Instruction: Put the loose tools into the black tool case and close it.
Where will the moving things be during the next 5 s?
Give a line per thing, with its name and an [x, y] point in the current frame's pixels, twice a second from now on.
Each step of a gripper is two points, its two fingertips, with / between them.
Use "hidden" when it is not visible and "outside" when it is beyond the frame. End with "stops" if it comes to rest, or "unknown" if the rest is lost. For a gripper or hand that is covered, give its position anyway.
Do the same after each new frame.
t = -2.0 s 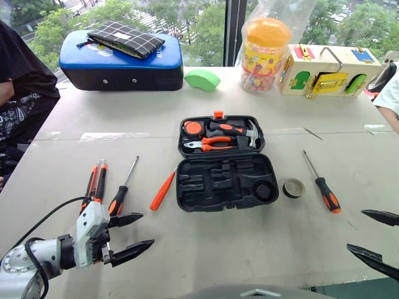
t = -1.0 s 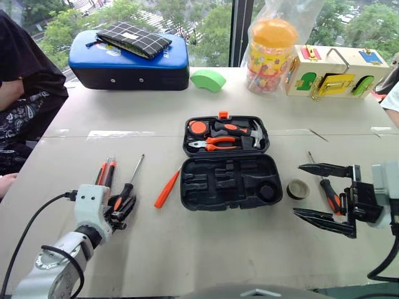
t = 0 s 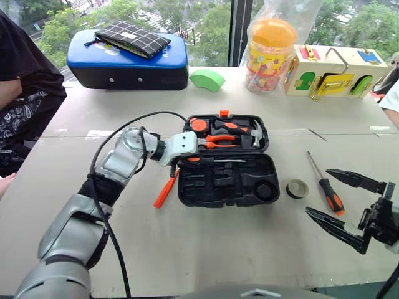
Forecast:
black tool case: [228, 162] [223, 157] [224, 157] [224, 157] [222, 156] [221, 157] [219, 157] [217, 158] stops
black and orange screwdriver: [327, 186] [326, 186] [327, 186] [326, 185] [317, 183] [279, 175] [241, 167] [230, 166] stops
orange voltage tester pen: [167, 188] [166, 188] [168, 187] [167, 188] [166, 189] [164, 190] [163, 191] [161, 192] stops
orange and black utility knife: [102, 186] [101, 186] [101, 185] [100, 187] [97, 188] [95, 189] [93, 190] [91, 192] stops
left gripper: [199, 158]/[199, 165] [198, 148]/[195, 162] [211, 152]/[209, 157] [214, 155]/[213, 165] [219, 167]/[219, 200] [195, 173]/[199, 206] [170, 180]/[180, 212] [153, 177]/[168, 202] [134, 169]/[155, 185] [104, 164]/[132, 167] [94, 166]/[122, 166]
right gripper: [325, 171]/[305, 209] [326, 173]/[304, 209] [325, 170]/[302, 204] [331, 178]/[307, 196] [328, 190]/[317, 197] [292, 178]/[286, 185] [257, 166]/[254, 174] [245, 160]/[243, 171] [236, 160]/[235, 165] [238, 152]/[237, 168] [244, 154]/[241, 191]

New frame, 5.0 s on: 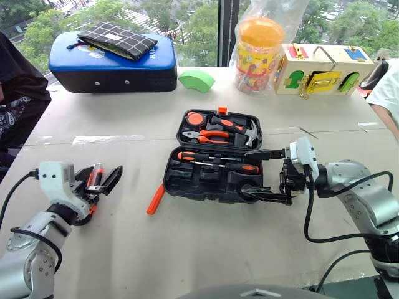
orange voltage tester pen: [160, 193] [160, 192] [167, 183] [192, 163] [197, 167] [202, 166] [199, 167] [196, 167] [196, 167] [200, 167] [201, 167]
orange and black utility knife: [89, 194] [90, 193] [93, 192] [93, 191] [95, 189] [97, 188] [94, 190] [91, 192] [91, 192] [123, 183] [191, 170]
left gripper: [94, 166]/[122, 166] [143, 192]/[164, 199] [159, 187]/[166, 191] [180, 162]/[183, 171] [188, 161]/[187, 172] [198, 159]/[195, 173] [181, 148]/[181, 157] [164, 136]/[168, 141] [113, 149]/[132, 151] [116, 179]/[140, 181] [183, 168]/[187, 178]
right gripper: [244, 154]/[241, 191] [254, 159]/[250, 195] [262, 158]/[257, 195] [277, 163]/[269, 199] [282, 168]/[270, 205] [284, 166]/[271, 202] [281, 164]/[269, 200] [279, 162]/[266, 198] [271, 160]/[261, 196] [270, 161]/[263, 197] [283, 168]/[275, 204]

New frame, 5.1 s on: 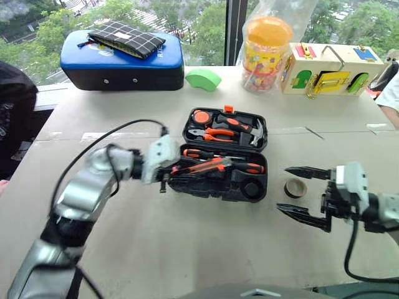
orange and black utility knife: [199, 168] [205, 179] [207, 183] [206, 184] stops
black tape roll: [295, 188] [295, 188] [296, 188] [296, 188] [293, 188] [288, 191] [251, 188] [249, 186] [252, 178] [251, 184] [251, 189]
left gripper: [192, 166]/[193, 178] [207, 169]/[206, 191] [205, 173]/[205, 191] [200, 178]/[201, 184] [208, 177]/[209, 201] [219, 197]/[219, 241] [216, 200]/[218, 241] [200, 197]/[207, 233] [195, 195]/[204, 228] [193, 191]/[202, 224] [183, 164]/[198, 185]
right gripper: [284, 169]/[277, 205] [292, 176]/[280, 213] [293, 176]/[279, 212] [291, 176]/[277, 209] [292, 185]/[277, 206] [283, 189]/[280, 193] [251, 183]/[250, 187] [252, 185]/[251, 196] [248, 173]/[249, 211] [249, 179]/[248, 219] [245, 163]/[243, 198]

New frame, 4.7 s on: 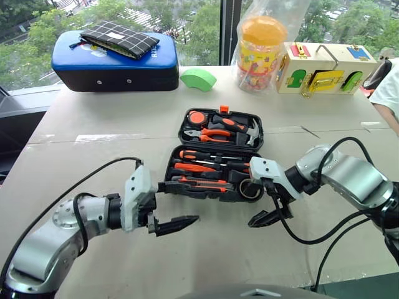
black tool case: [217, 156] [219, 156] [214, 156] [219, 152] [225, 148] [223, 165] [222, 176] [221, 166] [221, 156] stops
black and orange screwdriver: [229, 166] [232, 166] [228, 165] [232, 165] [237, 165] hidden hidden hidden hidden hidden hidden
orange voltage tester pen: [196, 168] [199, 167] [194, 168] [199, 169] [204, 170] hidden hidden hidden hidden hidden hidden
orange and black utility knife: [202, 184] [204, 184] [199, 184] [205, 185] [211, 186] hidden hidden hidden hidden hidden hidden
black tape roll: [251, 189] [252, 189] [247, 188] [253, 187] [259, 186] hidden hidden hidden hidden hidden hidden
left gripper: [191, 186]/[199, 217] [177, 145]/[197, 157] [184, 126]/[194, 124] [183, 125]/[190, 124] [181, 123]/[186, 125] [154, 154]/[158, 159] [156, 178]/[158, 183] [179, 175]/[179, 179] [194, 162]/[194, 165] [199, 163]/[199, 166] [200, 163]/[200, 166]
right gripper: [247, 186]/[248, 225] [243, 143]/[239, 174] [254, 134]/[251, 137] [262, 132]/[259, 136] [270, 131]/[267, 134] [294, 168]/[289, 175] [278, 208]/[275, 213] [263, 181]/[262, 184] [263, 147]/[262, 150] [247, 170]/[245, 173] [233, 181]/[232, 184]

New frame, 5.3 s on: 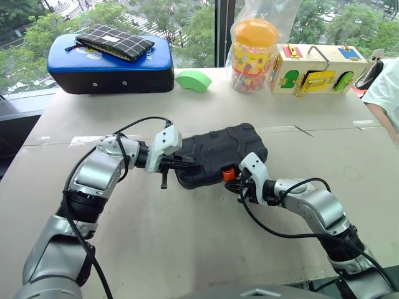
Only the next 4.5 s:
left gripper: [200, 163]/[200, 166] [201, 163]/[201, 166] [202, 164]/[202, 167] [203, 164]/[203, 168] [204, 164]/[204, 168] [205, 164]/[205, 168] [206, 165]/[206, 168] [206, 164]/[206, 168] [206, 164]/[206, 167] [203, 162]/[208, 171]
right gripper: [226, 184]/[225, 187] [225, 177]/[224, 180] [230, 168]/[230, 171] [228, 170]/[228, 173] [230, 175]/[229, 178] [236, 186]/[234, 189] [230, 183]/[229, 186] [230, 183]/[229, 185] [223, 145]/[222, 148] [255, 146]/[246, 158]

